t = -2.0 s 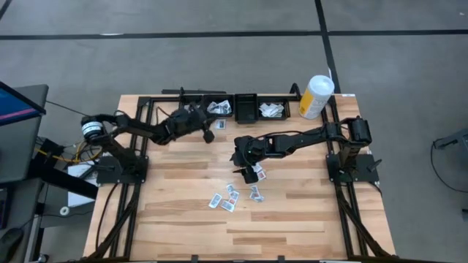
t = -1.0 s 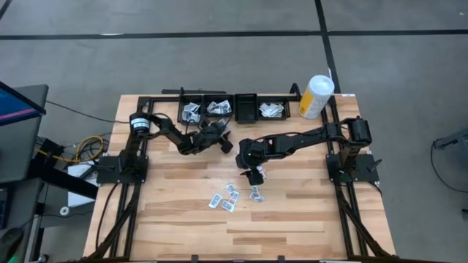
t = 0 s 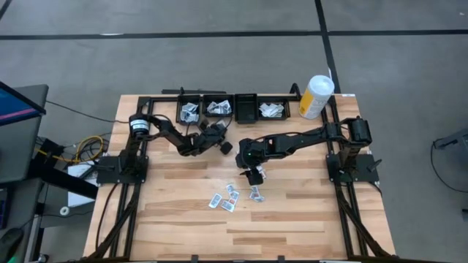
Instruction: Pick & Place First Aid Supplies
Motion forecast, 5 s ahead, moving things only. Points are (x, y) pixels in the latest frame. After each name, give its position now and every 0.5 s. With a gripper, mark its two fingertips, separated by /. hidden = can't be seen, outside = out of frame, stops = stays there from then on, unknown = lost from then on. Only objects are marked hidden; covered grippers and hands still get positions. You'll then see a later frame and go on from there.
square blue-and-white packet: (222, 124) (226, 134) (228, 135) hidden hidden (227, 134) (227, 135) (227, 135) (228, 136) stops
robot's left gripper: (226, 130)/(227, 130) (233, 133)/(233, 133) (233, 133)/(233, 133) (230, 133)/(232, 136) (233, 134)/(236, 137) (228, 137)/(229, 142) (226, 138)/(227, 145) (224, 132)/(227, 141) (221, 134)/(224, 141) (223, 139)/(223, 140) (226, 141)/(226, 141)

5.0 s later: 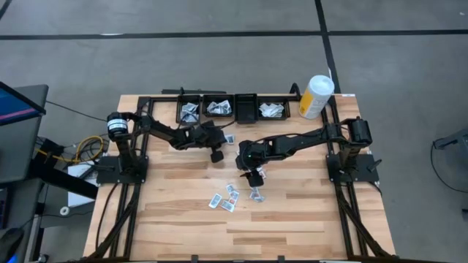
square blue-and-white packet: (229, 140) (226, 127) (223, 115) (219, 102) (219, 108) stops
robot's left gripper: (226, 141)/(226, 141) (228, 127)/(228, 128) (218, 104)/(218, 105) (217, 105)/(218, 106) (220, 108)/(222, 112) (221, 139)/(222, 143) (207, 154)/(208, 157) (203, 157)/(204, 160) stops
robot's right gripper: (241, 176)/(238, 166) (240, 176)/(238, 165) (240, 176)/(237, 165) (240, 175)/(237, 164) (240, 175)/(238, 165) (242, 174)/(239, 164) (251, 166)/(250, 155) (260, 155)/(261, 144) (255, 150)/(258, 140) (254, 153)/(257, 144) (256, 158)/(258, 149)

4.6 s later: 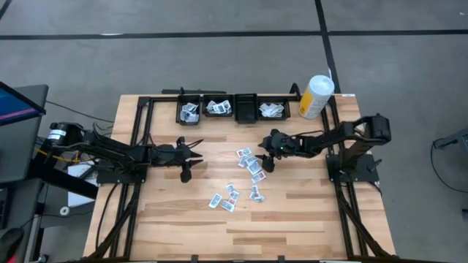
robot's right gripper: (255, 155)/(258, 146) (256, 158)/(258, 149) (255, 158)/(256, 152) (254, 159)/(256, 154) (254, 162)/(256, 155) (254, 161)/(255, 156) (255, 159)/(255, 159) (256, 153)/(256, 153) (257, 167)/(258, 160) (255, 168)/(256, 161) (257, 160)/(257, 159)

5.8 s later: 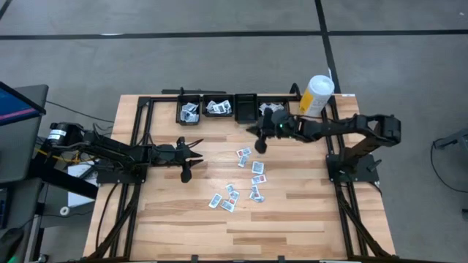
narrow blue-and-white packet: (251, 131) (250, 104) (248, 110) (245, 115) stops
red, blue and white packet: (244, 152) (244, 152) (244, 152) (244, 152) (244, 152) (244, 152) (244, 152) (243, 152) (243, 152) (242, 142) (241, 124)
robot's right gripper: (247, 130)/(247, 130) (253, 108)/(254, 108) (250, 109)/(250, 108) (249, 112)/(251, 107) (243, 126)/(245, 119) (240, 149)/(239, 142) (242, 153)/(242, 147) (243, 154)/(242, 149) (243, 152)/(242, 150) (243, 148)/(243, 148) (241, 123)/(241, 123)

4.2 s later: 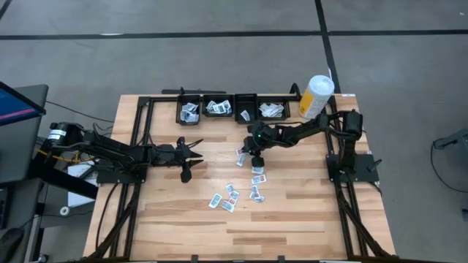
red, blue and white packet: (243, 152) (242, 135) (242, 120) (243, 114) stops
robot's right gripper: (242, 151)/(242, 149) (240, 142)/(240, 142) (242, 119)/(242, 119) (245, 110)/(245, 110) (245, 109)/(246, 107) (237, 129)/(238, 125) (241, 165)/(240, 161) (240, 163)/(239, 159) (240, 160)/(240, 159) (237, 148)/(237, 148) (236, 122)/(236, 122)

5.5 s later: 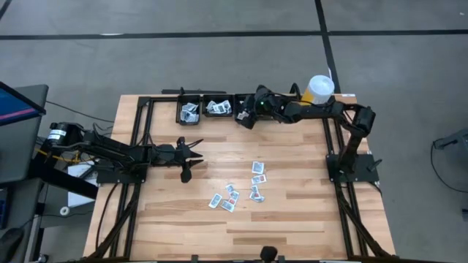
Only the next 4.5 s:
robot's right gripper: (242, 104)/(243, 103) (241, 107)/(243, 104) (237, 126)/(238, 122) (248, 169)/(247, 165) (253, 178)/(251, 174) (252, 179)/(251, 174) (253, 181)/(252, 176) stops

